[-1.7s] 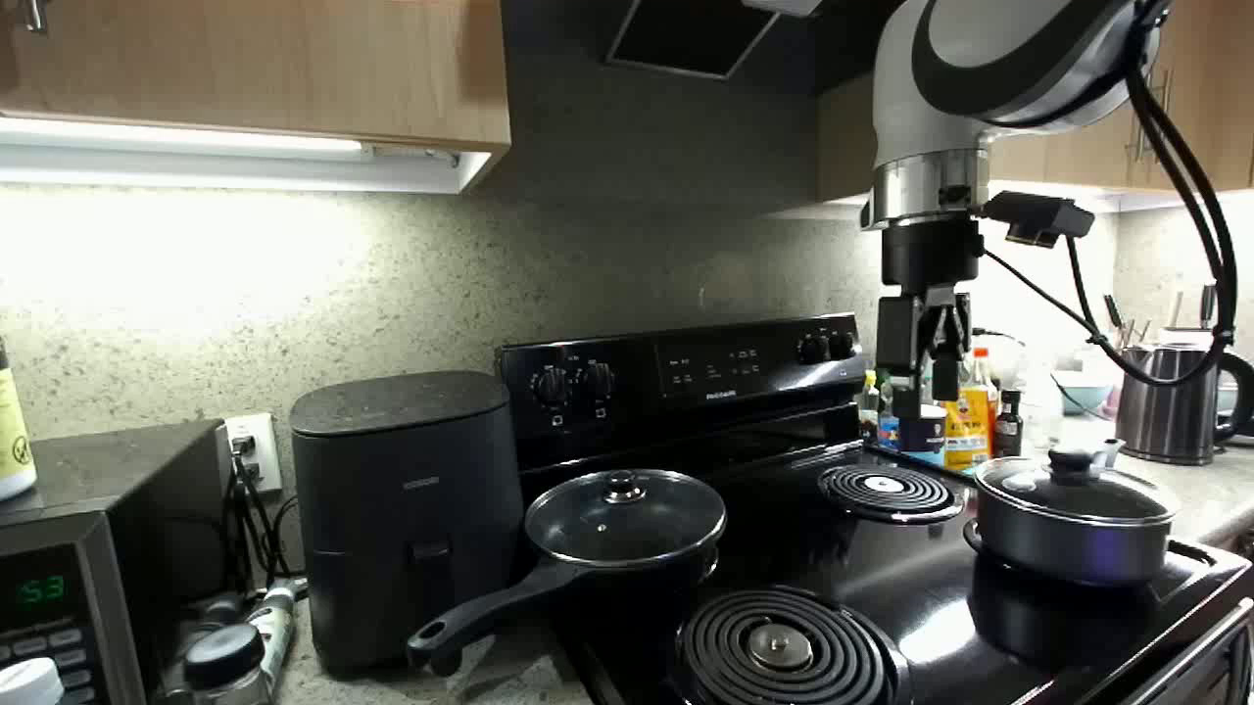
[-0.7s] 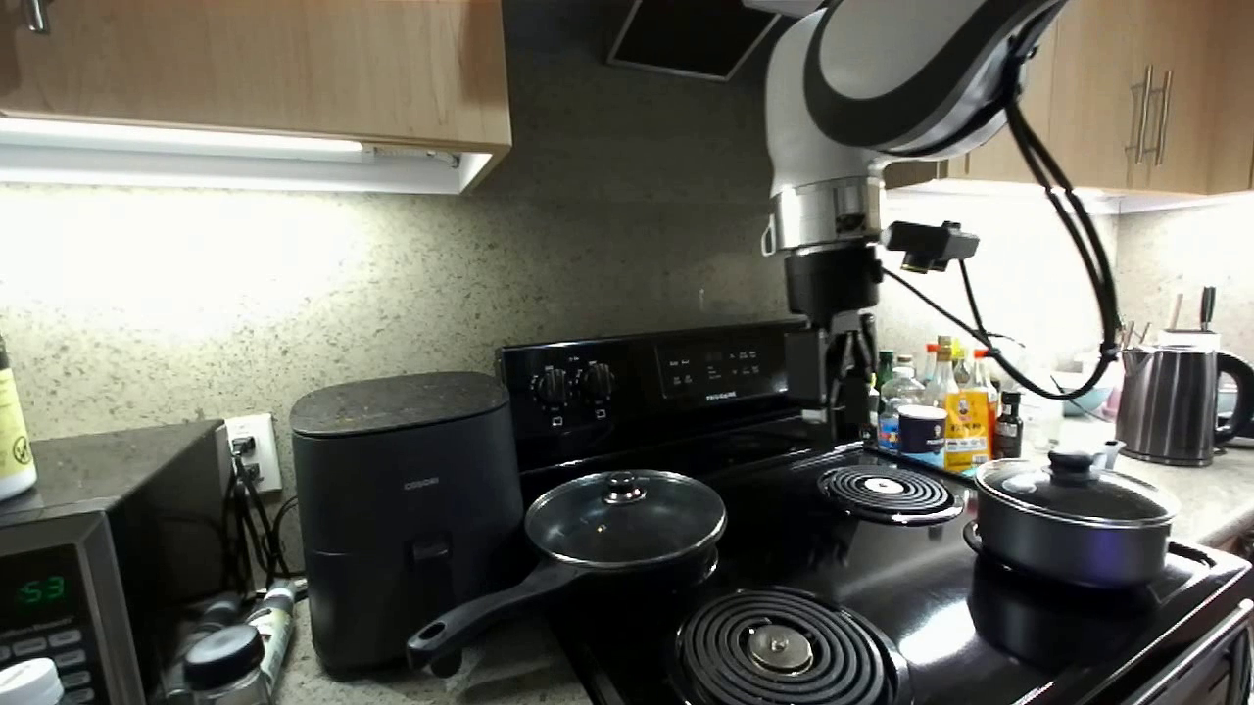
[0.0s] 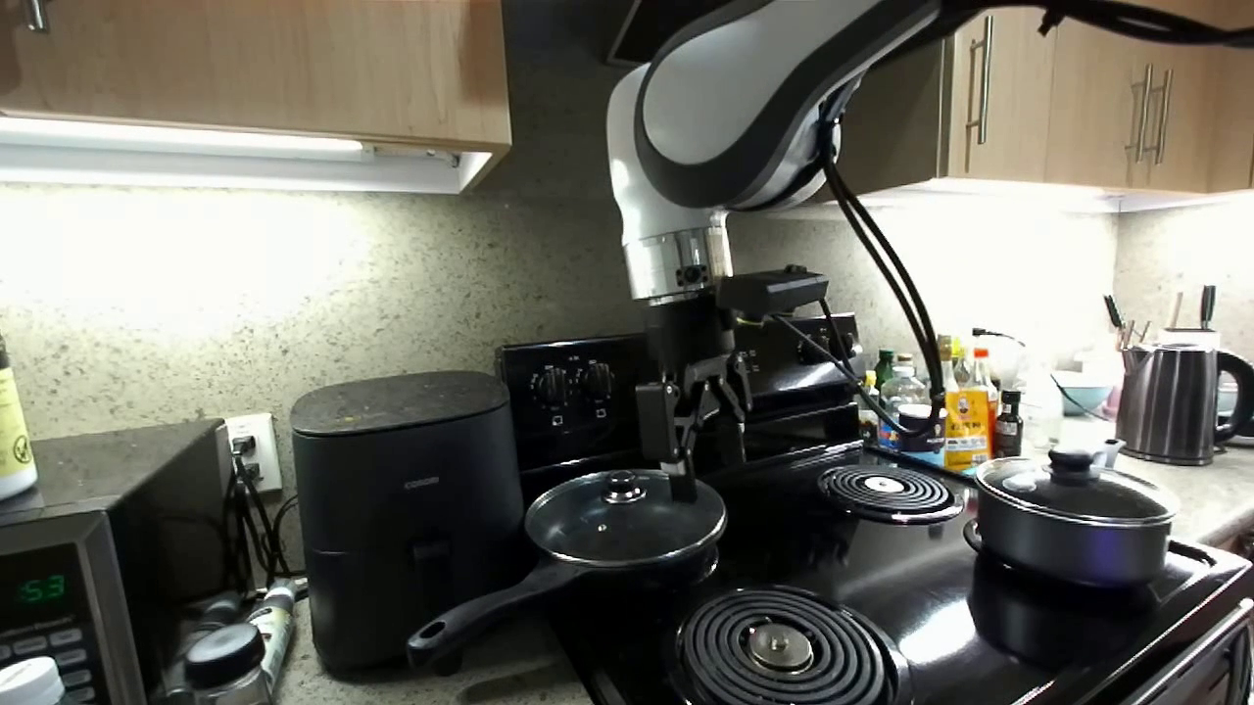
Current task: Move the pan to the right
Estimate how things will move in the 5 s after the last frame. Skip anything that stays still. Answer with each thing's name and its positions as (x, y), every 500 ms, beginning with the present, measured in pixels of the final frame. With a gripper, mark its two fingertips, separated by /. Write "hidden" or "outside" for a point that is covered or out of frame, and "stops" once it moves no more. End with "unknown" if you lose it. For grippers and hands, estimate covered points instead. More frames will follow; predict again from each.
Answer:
black frying pan with glass lid: (605, 550) (605, 550) (605, 550) (605, 550) (605, 550) (605, 550) (605, 550) (607, 550) (634, 551) (694, 554) (755, 557)
black robot gripper: (684, 499)/(735, 464) (649, 516)/(707, 482) (567, 548)/(647, 509) (512, 571)/(608, 532) (510, 587)/(610, 550) (509, 596)/(603, 581) (494, 594)/(582, 618) (504, 599)/(570, 626) (544, 605)/(576, 622) (597, 608)/(626, 625) (650, 611)/(675, 627)

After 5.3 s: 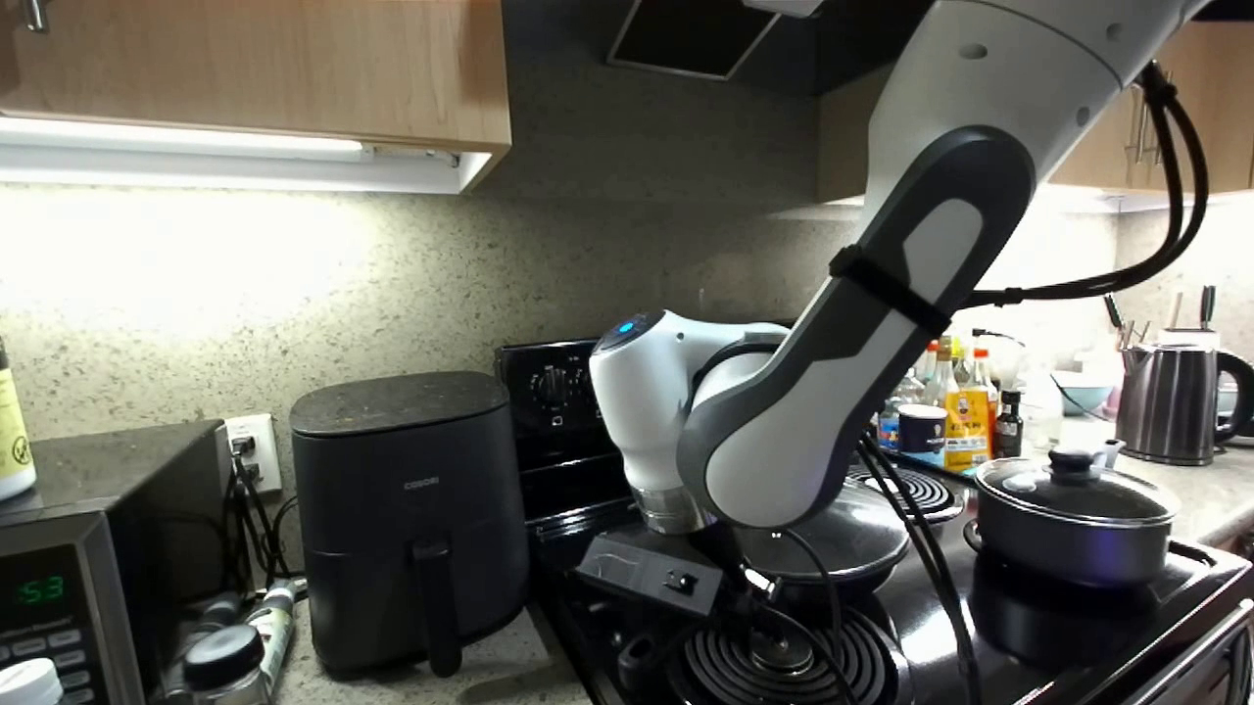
black frying pan with glass lid: (788, 558) (779, 561) (849, 551) (888, 545) (883, 538) (881, 527) (880, 516) (880, 503) (874, 472) stops
black robot gripper: (678, 613)/(701, 629) (669, 616)/(693, 632) (725, 597)/(747, 615) (759, 592)/(780, 609) (765, 555)/(783, 573) (769, 535)/(785, 551) (771, 516)/(786, 531) (774, 497)/(788, 511) (775, 464)/(788, 478) (768, 468)/(782, 482) (778, 477)/(792, 491)

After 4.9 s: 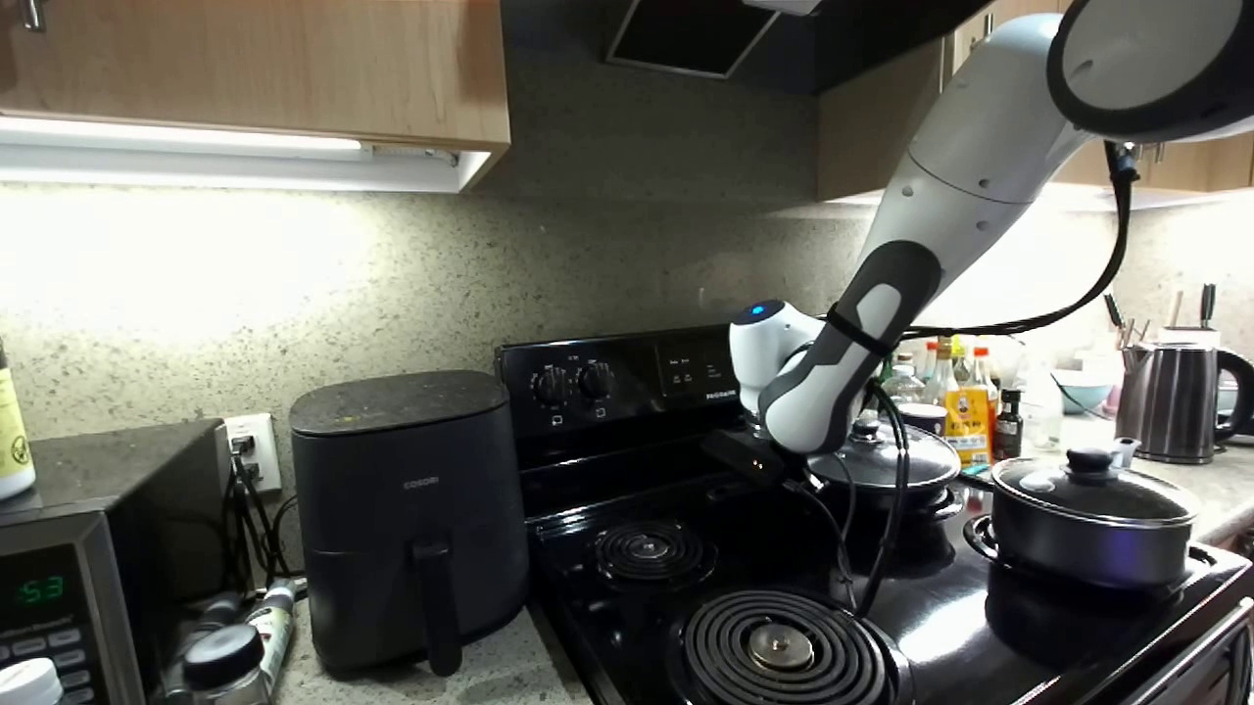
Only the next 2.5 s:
black frying pan with glass lid: (868, 472) (883, 471) (892, 471) stops
black robot gripper: (776, 478)/(790, 492) (791, 470)/(806, 484) (796, 464)/(820, 480) (789, 458)/(834, 481) (786, 446)/(837, 472) (779, 422)/(830, 446)

